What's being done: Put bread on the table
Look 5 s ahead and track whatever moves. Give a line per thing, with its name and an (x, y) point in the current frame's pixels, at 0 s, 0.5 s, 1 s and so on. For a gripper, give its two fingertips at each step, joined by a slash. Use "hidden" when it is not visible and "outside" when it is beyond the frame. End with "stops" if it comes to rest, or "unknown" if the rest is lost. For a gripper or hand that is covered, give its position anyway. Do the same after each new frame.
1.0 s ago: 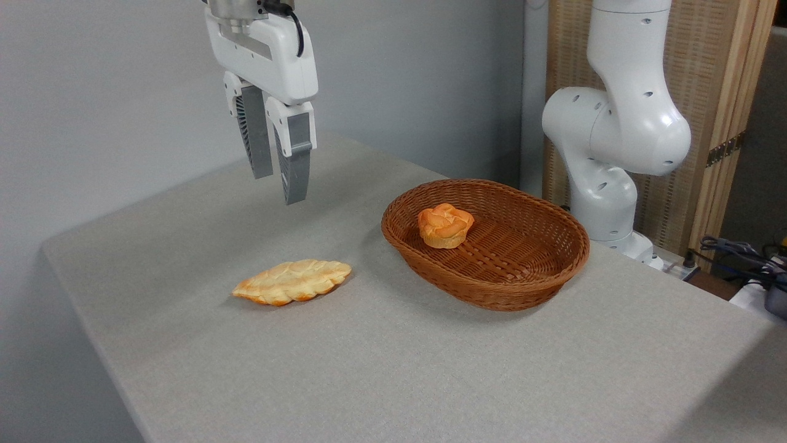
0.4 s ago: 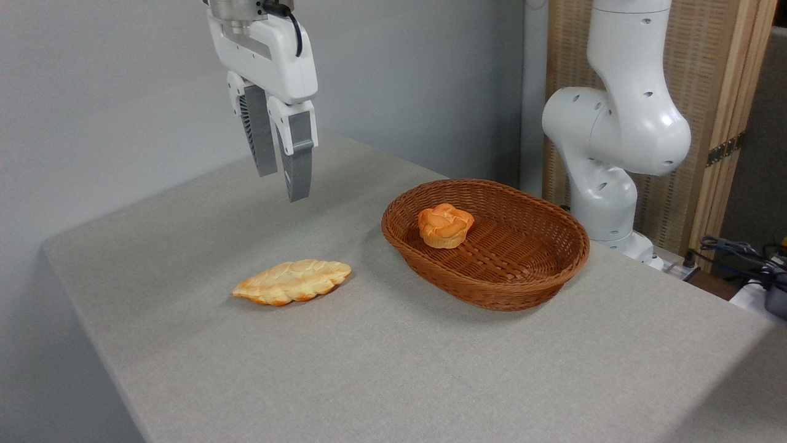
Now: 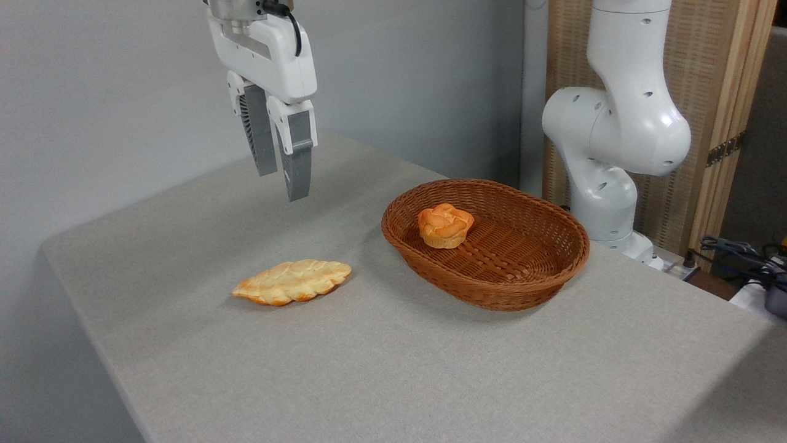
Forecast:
round orange bread roll: (445, 226) (445, 226) (445, 226) (445, 226) (442, 222) (438, 217) (438, 218) (430, 207) (382, 192) (359, 236) (336, 280)
robot gripper: (299, 198)/(268, 174) (299, 198)/(268, 174) (348, 199)/(318, 177) (434, 220)/(407, 200) (455, 229)/(436, 206) (450, 233)/(437, 208) (444, 229)/(438, 214) (437, 215)/(430, 202) (387, 202)/(381, 188) (358, 240)/(346, 218) (328, 279)/(311, 248)

